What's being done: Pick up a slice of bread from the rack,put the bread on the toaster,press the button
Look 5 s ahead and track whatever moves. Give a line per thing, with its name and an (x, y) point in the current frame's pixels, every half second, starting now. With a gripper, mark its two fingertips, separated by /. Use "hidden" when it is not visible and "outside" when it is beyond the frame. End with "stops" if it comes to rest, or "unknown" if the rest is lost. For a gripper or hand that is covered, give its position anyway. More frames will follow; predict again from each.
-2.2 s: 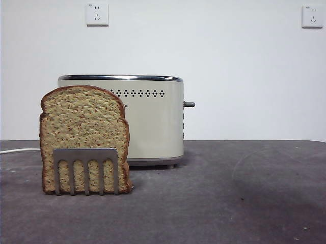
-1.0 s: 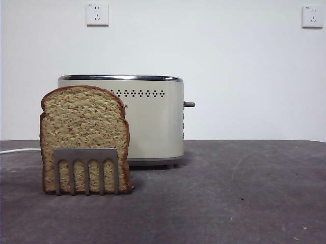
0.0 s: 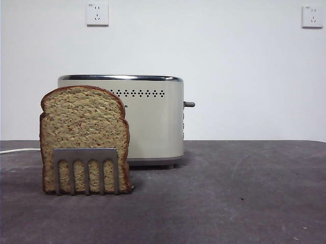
slice of brown bread: (85, 140) (85, 140) (85, 140) (85, 140) (83, 138) (80, 133) (96, 49) (108, 22) (116, 49) (121, 60) (122, 72)
left gripper: outside (51, 3)/(66, 0) (64, 43)/(78, 38) (77, 94)/(90, 89) (81, 104)/(89, 101) (83, 99)/(86, 97) outside (108, 11)/(110, 10) (115, 24)/(116, 22) (124, 43)/(126, 41) (126, 31)/(120, 28)

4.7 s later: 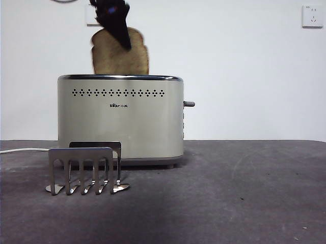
slice of brown bread: (121, 63) (124, 80) (125, 84) (125, 84) (125, 86) (125, 94) (125, 104) (125, 105) (125, 87) (125, 84) (125, 84)
grey toaster lever: (190, 104) (190, 104) (190, 104) (190, 104) (190, 106) (190, 114) (190, 125) (190, 127) (190, 108) (190, 104) (190, 104)
left gripper: (128, 50)/(129, 48) (124, 14)/(112, 10) outside outside outside outside outside outside outside outside outside
right gripper: outside (240, 8)/(240, 6) (216, 53)/(216, 51) (200, 80)/(200, 78) (192, 97)/(192, 95) (187, 110)/(187, 108) (185, 120)/(185, 119) (186, 122)/(186, 121) (203, 36)/(203, 34) outside outside

